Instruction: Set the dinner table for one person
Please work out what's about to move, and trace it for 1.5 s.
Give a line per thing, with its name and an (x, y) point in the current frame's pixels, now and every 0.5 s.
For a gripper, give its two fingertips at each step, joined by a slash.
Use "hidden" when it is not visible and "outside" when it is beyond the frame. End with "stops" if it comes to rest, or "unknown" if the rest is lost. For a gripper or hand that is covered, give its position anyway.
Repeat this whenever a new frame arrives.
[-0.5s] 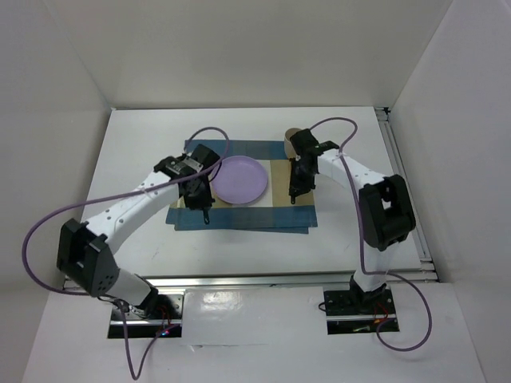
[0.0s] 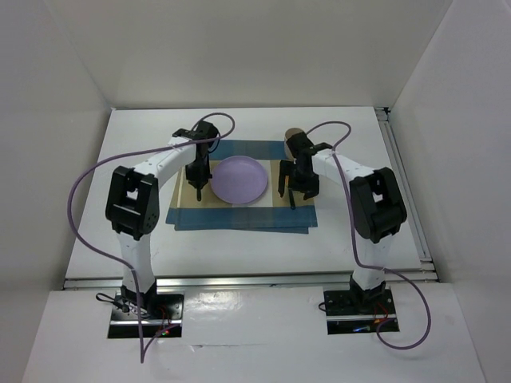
robot's left gripper: (197, 187)/(200, 187) (192, 188)/(208, 187) (178, 164)/(196, 161) (171, 193)/(194, 189)
robot's right gripper: (282, 195)/(304, 197) (308, 172)/(332, 179) (323, 167)/(348, 177) (331, 166)/(356, 177)

